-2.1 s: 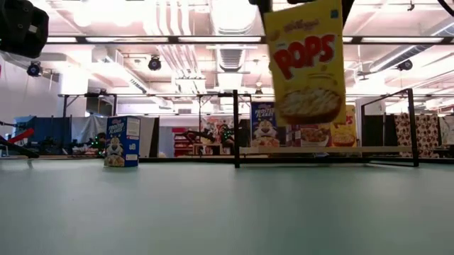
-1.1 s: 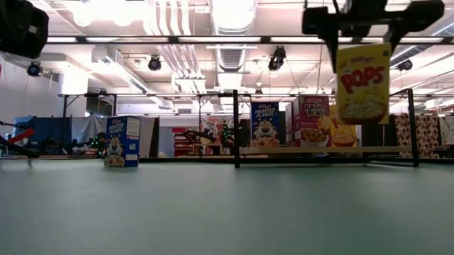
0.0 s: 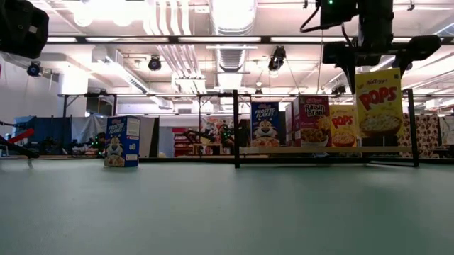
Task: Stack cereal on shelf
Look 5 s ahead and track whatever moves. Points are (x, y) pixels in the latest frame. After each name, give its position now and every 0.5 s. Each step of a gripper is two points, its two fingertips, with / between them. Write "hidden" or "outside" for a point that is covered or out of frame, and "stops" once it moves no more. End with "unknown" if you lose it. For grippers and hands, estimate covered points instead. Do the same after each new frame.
yellow Corn Pops box: (379, 103) (359, 109) (352, 119) (349, 122) stops
robot's right gripper: (353, 96)/(389, 96) (340, 100)/(369, 102) (334, 113)/(361, 115) (331, 115)/(358, 117) (336, 117)/(362, 119) (333, 117)/(358, 120) (332, 117)/(360, 120) (334, 114)/(363, 117) (336, 103)/(368, 105) (339, 88)/(378, 88) (335, 84)/(380, 88)

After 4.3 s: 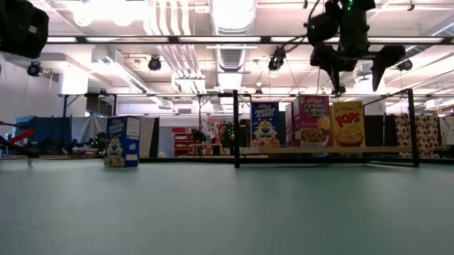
robot's right gripper: (337, 93)/(373, 94) (344, 85)/(388, 84) (322, 74)/(368, 88) (294, 33)/(311, 71) (320, 16)/(317, 56) (346, 31)/(336, 68) (352, 34)/(340, 69) stops

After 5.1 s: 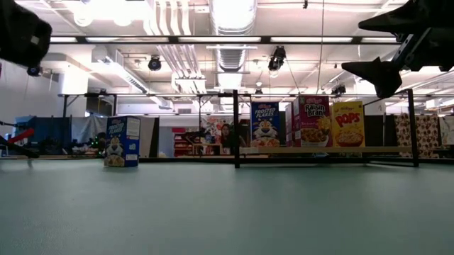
robot's left gripper: outside (51, 79)/(9, 0) outside/(12, 9) outside outside (34, 53)/(98, 12) (61, 77)/(114, 42) (82, 101)/(124, 79) (99, 102)/(136, 91) (100, 103)/(135, 100) (107, 107)/(138, 109)

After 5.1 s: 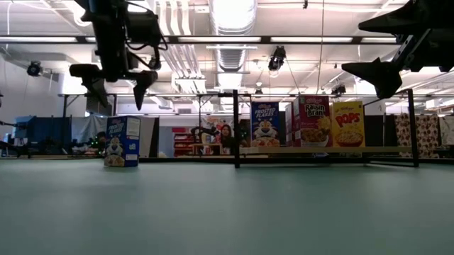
blue Frosted Flakes box: (122, 141) (124, 141) (122, 141) (121, 141) (121, 141) (121, 140) (121, 140) (128, 139) (149, 129) (164, 126) (178, 127)
robot's left gripper: (107, 106)/(137, 109) (110, 117)/(140, 121) (104, 115)/(135, 118) (107, 112)/(137, 115) (113, 113)/(138, 117) (113, 118)/(134, 126) (111, 123)/(131, 131) (117, 124)/(134, 128) (135, 112)/(153, 113) (156, 108)/(176, 110) (169, 109)/(194, 111)

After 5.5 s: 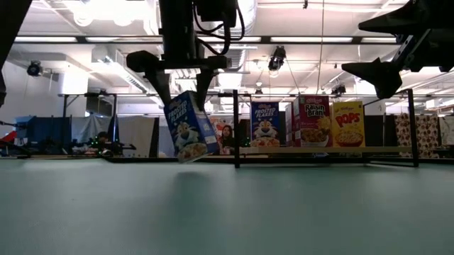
blue Frosted Flakes box: (191, 127) (196, 129) (202, 131) (206, 133) (209, 135) (212, 137) stops
robot's left gripper: (170, 108)/(198, 108) (174, 110)/(203, 108) (177, 113)/(207, 111) (178, 111)/(219, 107) (193, 109)/(235, 100) (193, 83)/(235, 71) (113, 62)/(169, 62) outside/(72, 50) outside outside outside

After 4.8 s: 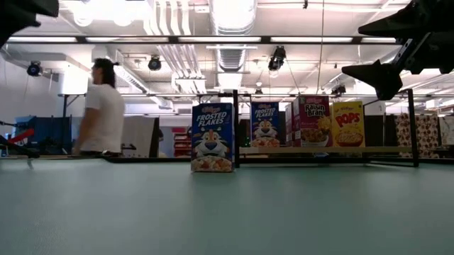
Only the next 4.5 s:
yellow Corn Pops box: hidden hidden hidden (129, 120) (160, 121) (167, 123) (167, 132) (171, 135) stops
robot's left gripper: outside outside (20, 105)/(76, 107) (114, 113)/(151, 112) (146, 115)/(178, 112) (154, 118)/(185, 115) (152, 125)/(188, 122) (155, 115)/(197, 111) (136, 77)/(176, 71) (142, 66)/(166, 52)

